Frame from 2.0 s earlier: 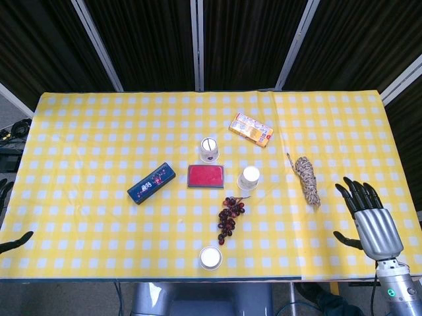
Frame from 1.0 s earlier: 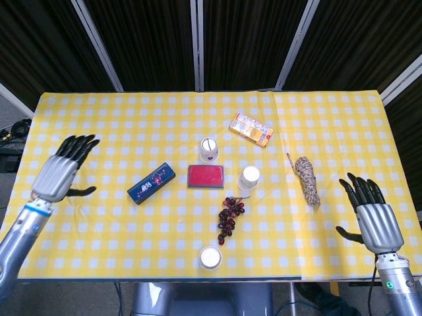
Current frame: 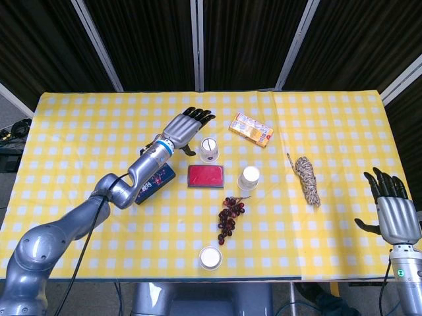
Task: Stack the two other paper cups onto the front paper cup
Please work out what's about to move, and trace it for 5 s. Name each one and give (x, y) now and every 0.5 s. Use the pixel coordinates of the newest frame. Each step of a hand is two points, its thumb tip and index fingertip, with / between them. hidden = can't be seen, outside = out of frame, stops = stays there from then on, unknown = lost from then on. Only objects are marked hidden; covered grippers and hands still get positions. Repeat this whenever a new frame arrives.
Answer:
white paper cup with black line: (209, 149) (208, 149) (206, 149) (206, 142) (203, 162) (205, 206) (210, 241) (209, 255) (209, 257) stops
left robot hand: (195, 154)/(215, 117) (203, 158)/(220, 131) (204, 155)/(213, 142) (203, 148)/(211, 135) (198, 168)/(209, 155) (197, 212)/(211, 202) (200, 247)/(217, 240) (199, 260)/(216, 255) (195, 263)/(219, 256) (185, 252)/(216, 236) (166, 219)/(194, 182)

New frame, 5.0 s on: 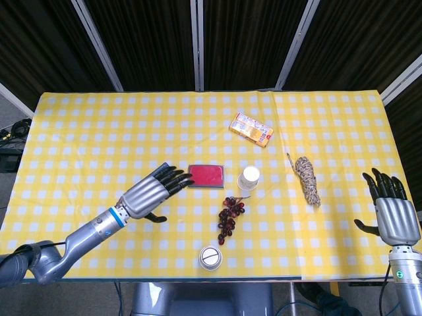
plain white paper cup: (249, 178) (249, 178) (249, 178) (249, 178) (249, 178) (248, 179) (242, 185) (230, 219) (216, 243) (208, 255) (208, 257)
left robot hand: (166, 219)/(194, 182) (94, 197)/(96, 150) (34, 212)/(19, 163) (34, 213)/(20, 164) (34, 212)/(19, 162) (36, 212)/(22, 163) stops
right robot hand: (355, 221)/(363, 173) (342, 213)/(344, 167) (291, 196)/(280, 155) (261, 185)/(247, 155) (252, 187)/(237, 161) (250, 184)/(238, 165) (246, 190)/(233, 173) (238, 226)/(219, 212) (224, 249)/(203, 237) (215, 261)/(191, 250) (215, 264)/(189, 253)

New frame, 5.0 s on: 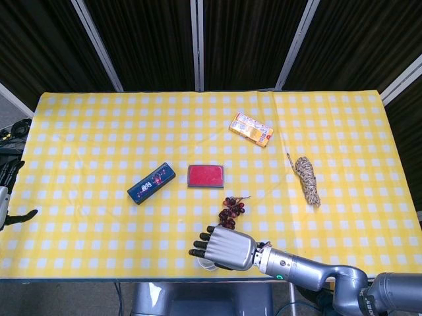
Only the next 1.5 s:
right robot hand: (215, 264)/(189, 253) (226, 270)/(182, 253) (244, 253)/(204, 230) (280, 209)/(252, 174)

